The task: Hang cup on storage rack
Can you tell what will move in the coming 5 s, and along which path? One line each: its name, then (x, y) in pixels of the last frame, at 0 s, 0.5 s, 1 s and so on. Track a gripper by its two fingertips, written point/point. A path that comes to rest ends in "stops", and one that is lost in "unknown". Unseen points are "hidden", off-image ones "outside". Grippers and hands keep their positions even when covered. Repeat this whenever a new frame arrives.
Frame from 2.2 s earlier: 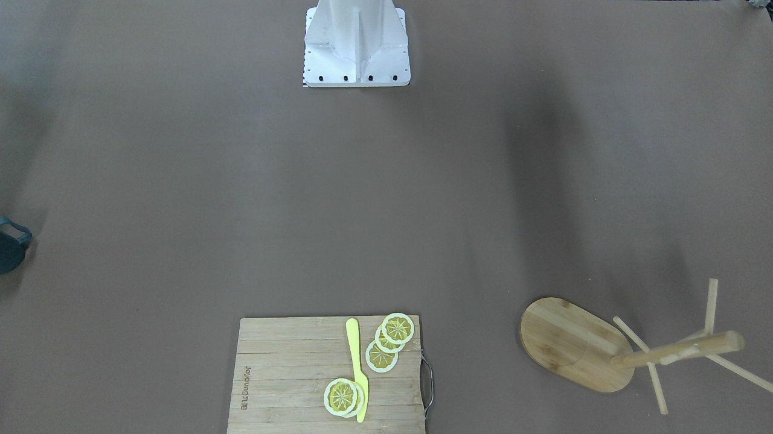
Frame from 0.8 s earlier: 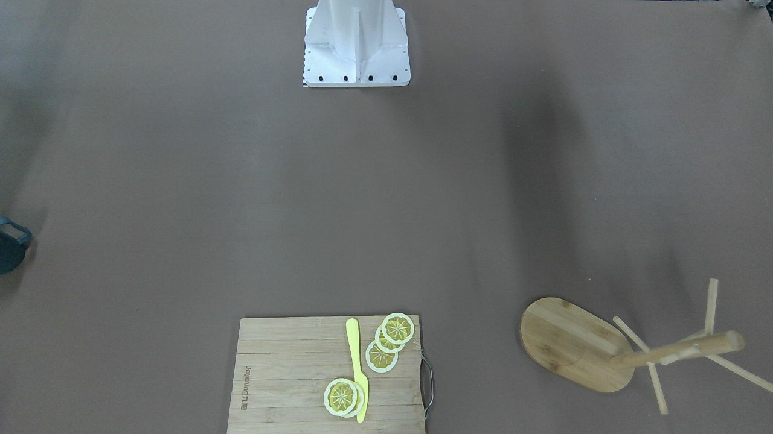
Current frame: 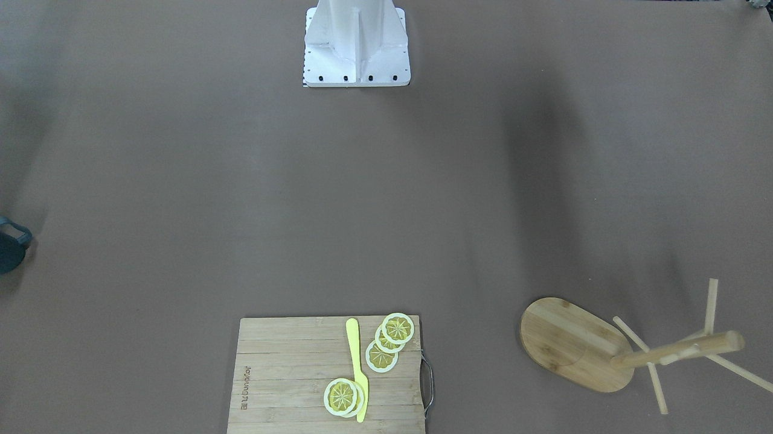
blue mug with yellow interior: (5, 247) (5, 247) (5, 247) (5, 247) (5, 247) (47, 246) (121, 243) (192, 233) (259, 208) (325, 183) (372, 165)
robot's left gripper: outside outside outside outside outside outside outside outside outside outside outside/(769, 135)
robot's right gripper: outside outside outside outside outside outside (15, 248)/(13, 248) (196, 228)/(194, 228) (315, 187)/(313, 187) (346, 164)/(344, 164) (350, 159)/(344, 159)

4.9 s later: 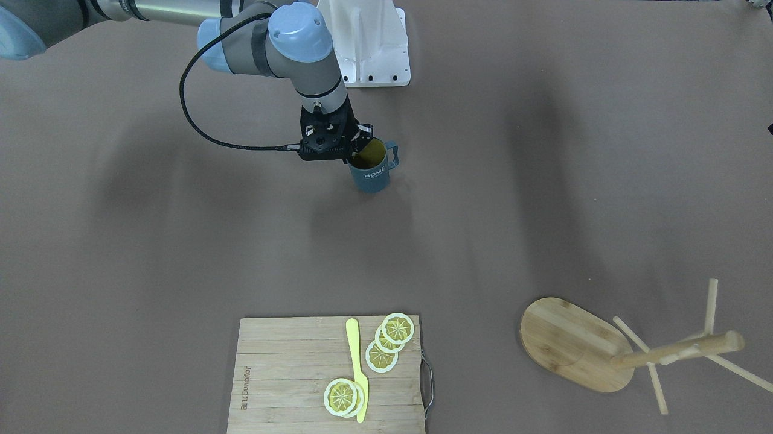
robot's left gripper: outside outside/(741, 140) (710, 164)/(669, 131) (594, 167)/(563, 127) (474, 162)/(448, 128) (413, 159)/(390, 129) (406, 166)/(384, 139) (402, 165)/(383, 140) (400, 162)/(381, 137) stops
robot's right gripper: (348, 160)/(346, 160) (361, 149)/(331, 151) (305, 152)/(260, 156) (207, 177)/(158, 184) (113, 193)/(59, 203) (74, 197)/(18, 208) (64, 197)/(8, 207) stops

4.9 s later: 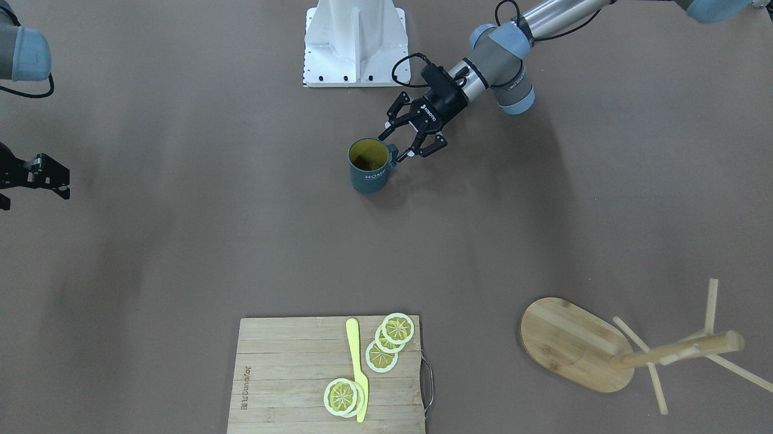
blue mug with yellow interior: (372, 165) (371, 165) (372, 165) (394, 186) (416, 207) (455, 246) (509, 301) (560, 345) (598, 359) (616, 365) (637, 372)
robot's left gripper: (396, 159)/(380, 139) (393, 156)/(386, 147) (391, 152)/(386, 146) (388, 147)/(382, 139) (422, 176)/(415, 168) (479, 223)/(474, 217) (533, 275)/(533, 273) (567, 307)/(572, 309) (604, 320)/(613, 323) (621, 325)/(632, 329) (641, 332)/(655, 337)
robot's right gripper: (66, 196)/(11, 206) (67, 196)/(11, 206) (67, 195)/(12, 205) (65, 194)/(10, 204) (51, 193)/outside (7, 186)/outside outside outside stops

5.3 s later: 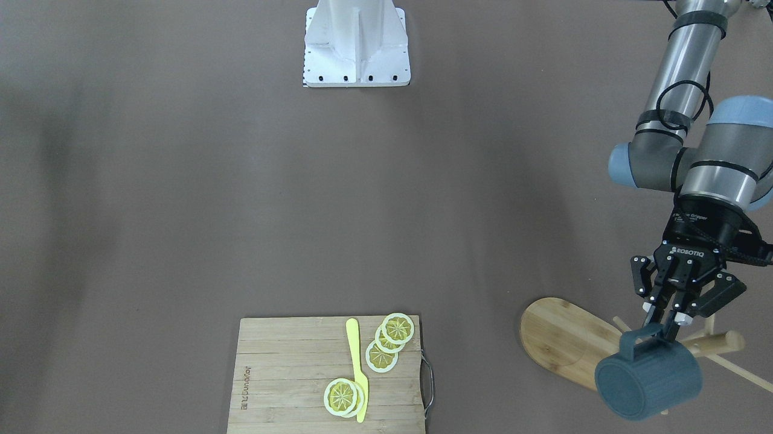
blue mug with yellow interior: (647, 376) (655, 371) (663, 366) (667, 363) (667, 362) (664, 364) stops
robot's left gripper: (649, 335)/(663, 341) (662, 336)/(678, 342) (666, 331)/(682, 337) (669, 323)/(684, 328) (667, 323)/(684, 328) (645, 303)/(716, 325) (658, 262)/(729, 276) (699, 240)/(729, 229) (761, 233)/(733, 218) outside outside

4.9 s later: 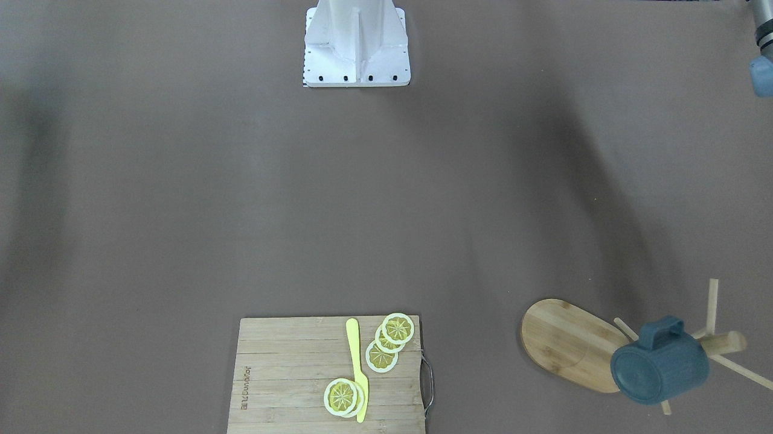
robot's left gripper: outside outside outside outside/(753, 134) outside/(762, 130) outside/(767, 132) outside/(768, 132) outside/(768, 135) stops

